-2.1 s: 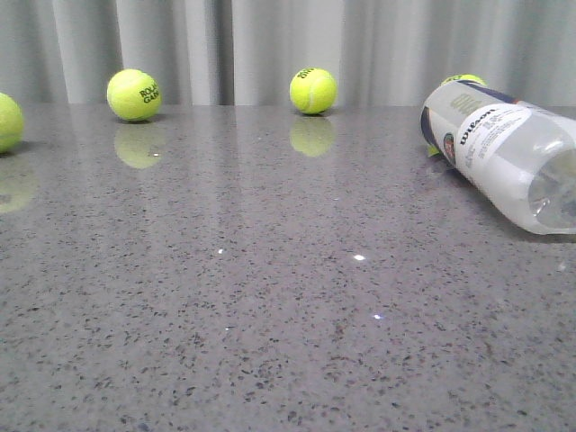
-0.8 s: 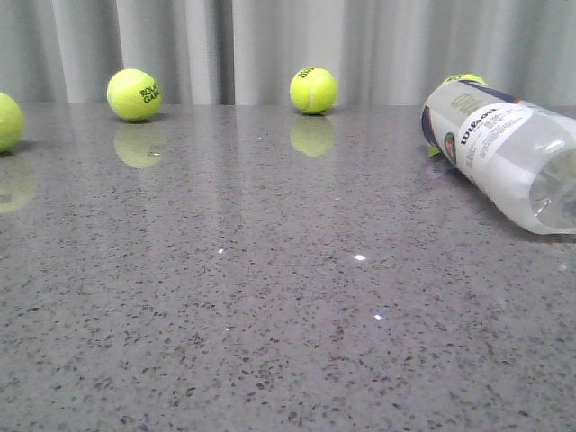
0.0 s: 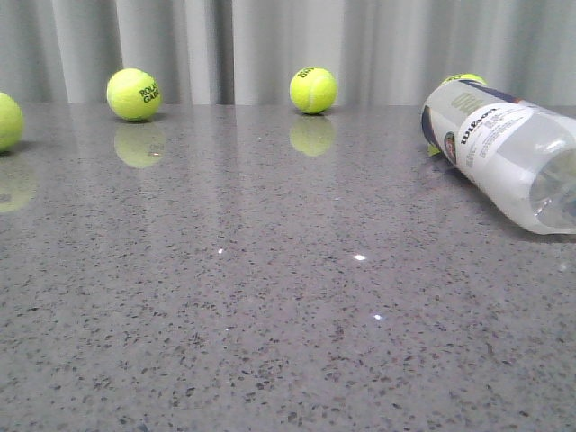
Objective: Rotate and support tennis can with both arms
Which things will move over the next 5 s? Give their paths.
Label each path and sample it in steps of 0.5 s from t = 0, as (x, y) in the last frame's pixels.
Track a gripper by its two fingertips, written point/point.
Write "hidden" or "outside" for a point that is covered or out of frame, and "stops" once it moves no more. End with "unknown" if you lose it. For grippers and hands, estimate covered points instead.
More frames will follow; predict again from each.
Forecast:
Wilson tennis ball can: (507, 151) (507, 151) (509, 151) (513, 136) (470, 125) (400, 124) (342, 131) (338, 148) stops
robot's right gripper: outside outside (499, 99)/(566, 113) (476, 148)/(531, 159) (450, 51)/(496, 62) (341, 64)/(347, 36) (336, 169)/(331, 134) (338, 183)/(329, 143) (337, 183)/(329, 142) (339, 157)/(330, 116) (343, 144)/(333, 102)

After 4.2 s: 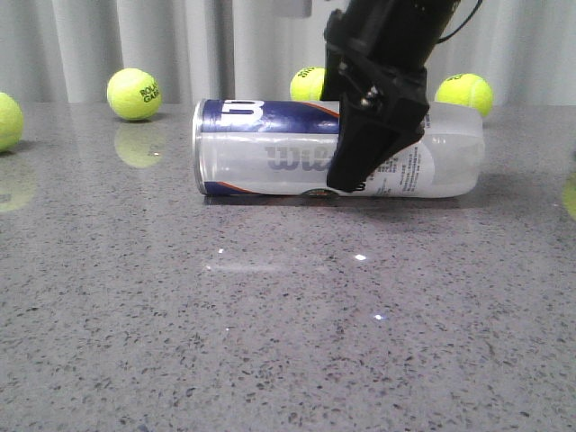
robot's right gripper: (338, 172)/(329, 131) (340, 149)/(331, 107) (344, 144)/(334, 103) (357, 113)/(344, 71) (366, 11)/outside outside outside outside outside outside outside

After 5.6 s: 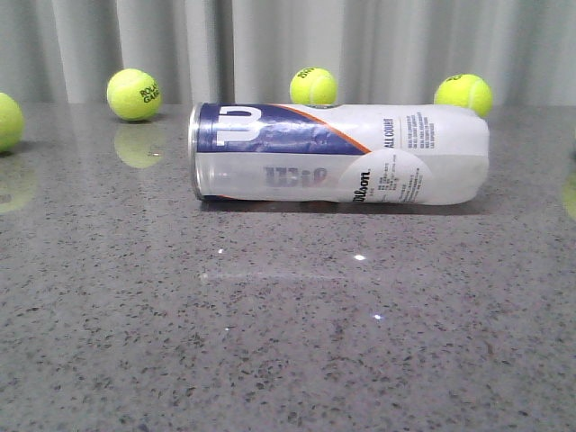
Wilson tennis ball can: (338, 153) (338, 153) (338, 153) (338, 153) (338, 153) (291, 99) (244, 46) (108, 38) (0, 63) (0, 112) (0, 131)
robot's left gripper: outside outside outside (27, 113)/(74, 56) (163, 135)/(198, 80) (234, 156)/(248, 134) (217, 45)/(220, 39) outside outside outside outside

